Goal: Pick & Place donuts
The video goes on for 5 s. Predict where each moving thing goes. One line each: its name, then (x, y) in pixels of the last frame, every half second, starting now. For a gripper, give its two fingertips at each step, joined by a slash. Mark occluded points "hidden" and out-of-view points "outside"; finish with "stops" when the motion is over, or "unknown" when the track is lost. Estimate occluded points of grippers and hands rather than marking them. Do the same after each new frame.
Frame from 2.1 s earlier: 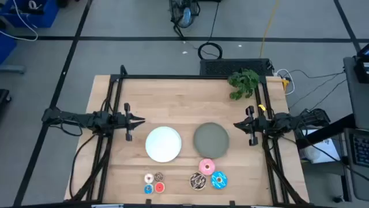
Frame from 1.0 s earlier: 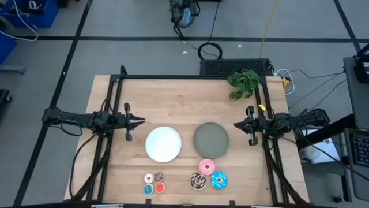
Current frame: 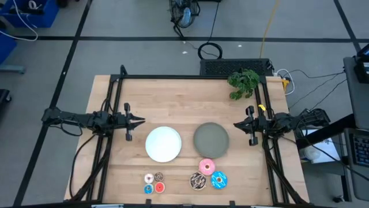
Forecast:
robot's left gripper: (146, 119)/(146, 121) (146, 119)/(146, 121) (146, 119)/(146, 121) (146, 119)/(146, 121) (146, 119)/(146, 121) (145, 118)/(145, 120) (144, 116)/(144, 118) (138, 102)/(139, 103) stops
robot's right gripper: (232, 127)/(232, 127) (232, 126)/(232, 126) (232, 127)/(232, 127) (232, 127)/(232, 127) (232, 126)/(232, 126) (232, 127)/(232, 127) (232, 128)/(232, 128) (234, 126)/(234, 126) (226, 142)/(226, 142) (229, 177)/(229, 177) (222, 185)/(219, 177)

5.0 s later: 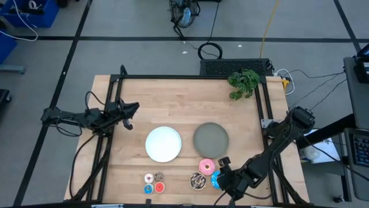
large blue donut: (219, 180) (219, 180) (219, 179) (219, 172) (219, 155) (217, 139) (215, 130) (217, 134) stops
robot's right gripper: (222, 185)/(219, 177) (223, 190)/(219, 181) (222, 188)/(219, 181) (220, 186)/(220, 186) (218, 175)/(217, 174) (215, 134)/(215, 134) (216, 133)/(216, 132) (214, 137)/(214, 137) (216, 143)/(216, 136) (218, 145)/(217, 133) (226, 157)/(224, 150)

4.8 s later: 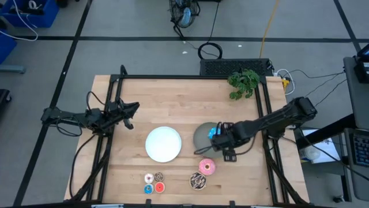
robot's left gripper: (139, 103)/(140, 104) (139, 103)/(140, 104) (141, 104)/(142, 106) (142, 105)/(142, 106) (150, 106)/(151, 108) (189, 140)/(190, 142) (207, 172)/(207, 182) (205, 180)/(204, 190) (199, 183)/(198, 193) stops
robot's right gripper: (225, 151)/(225, 140) (227, 160)/(226, 159) (234, 149)/(234, 149) (234, 148)/(234, 148) stops

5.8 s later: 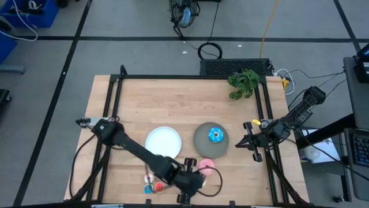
large chocolate striped donut: (198, 180) (201, 155) (204, 135) (205, 135) hidden hidden hidden (205, 143) stops
robot's left gripper: (199, 183)/(199, 184) (198, 151)/(198, 152) (206, 138)/(206, 139) (204, 138)/(205, 138) (205, 144)/(204, 145) (206, 141)/(206, 148) (211, 142)/(209, 153) (185, 130)/(185, 132) (164, 132)/(164, 132) (159, 128)/(159, 128) (159, 124)/(159, 125)

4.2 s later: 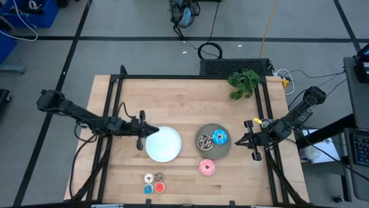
large pink donut: (207, 168) (207, 168) (207, 168) (207, 168) (207, 168) (207, 168) (207, 167) (208, 167) (212, 161) (215, 156) (217, 153)
robot's left gripper: (160, 130)/(160, 130) (159, 123)/(159, 124) (159, 123)/(159, 125) (159, 122)/(159, 123) stops
robot's right gripper: (236, 144)/(236, 144) (236, 144)/(236, 144) (229, 146)/(229, 146) (204, 160)/(204, 160) (202, 172)/(202, 171) (207, 177)/(205, 168) (209, 177)/(207, 168) (209, 174)/(208, 169) (210, 169)/(210, 169) (221, 157)/(221, 157) (219, 155)/(219, 154)

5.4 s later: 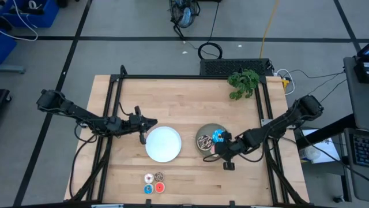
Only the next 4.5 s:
robot's right gripper: (218, 155)/(218, 155) (218, 155)/(218, 155) (217, 158)/(216, 154) (216, 158)/(216, 150) (216, 159)/(215, 149) (219, 157)/(219, 147) (217, 155)/(217, 145) (219, 152)/(219, 146) (217, 150)/(217, 150) (216, 153)/(216, 153)

